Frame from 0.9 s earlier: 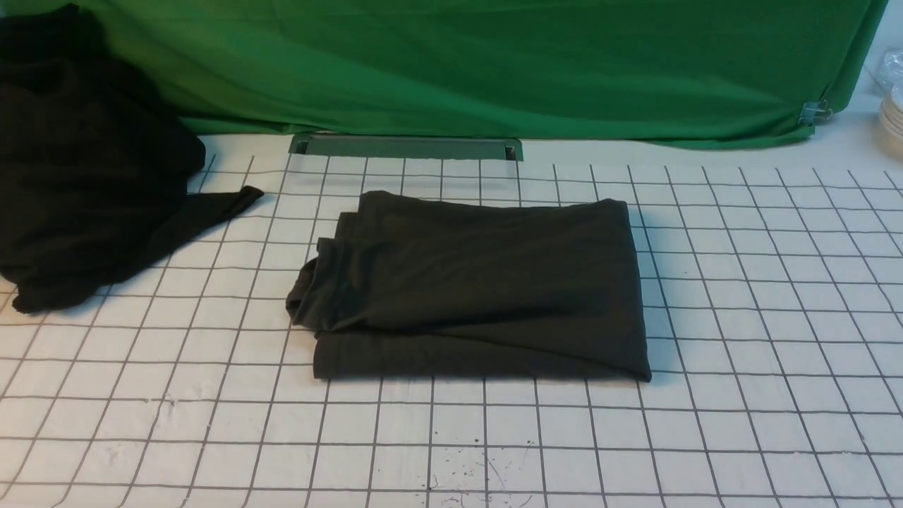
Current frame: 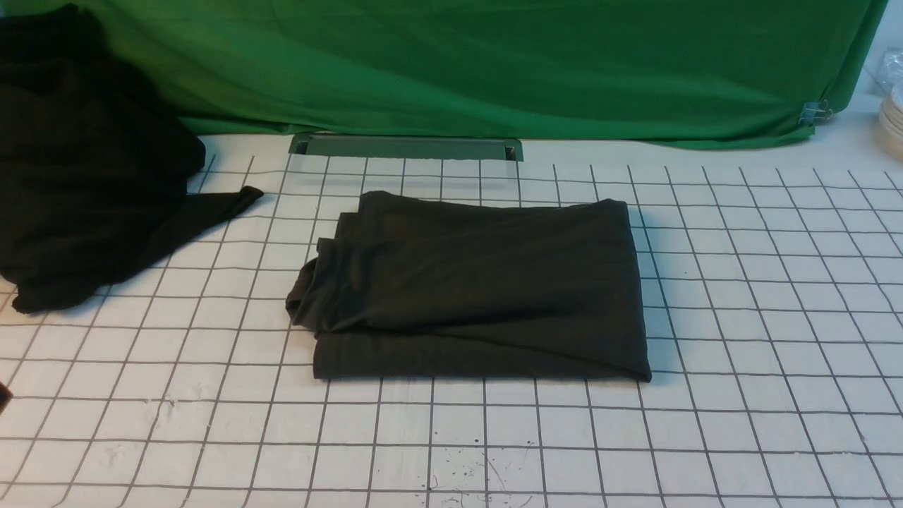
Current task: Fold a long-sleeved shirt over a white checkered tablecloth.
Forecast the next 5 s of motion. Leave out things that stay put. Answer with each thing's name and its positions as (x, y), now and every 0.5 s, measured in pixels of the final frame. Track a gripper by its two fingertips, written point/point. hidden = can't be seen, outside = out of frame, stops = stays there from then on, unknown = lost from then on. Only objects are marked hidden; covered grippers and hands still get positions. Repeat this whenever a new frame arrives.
robot's left gripper: outside outside outside outside (15, 468)/(17, 468) stops

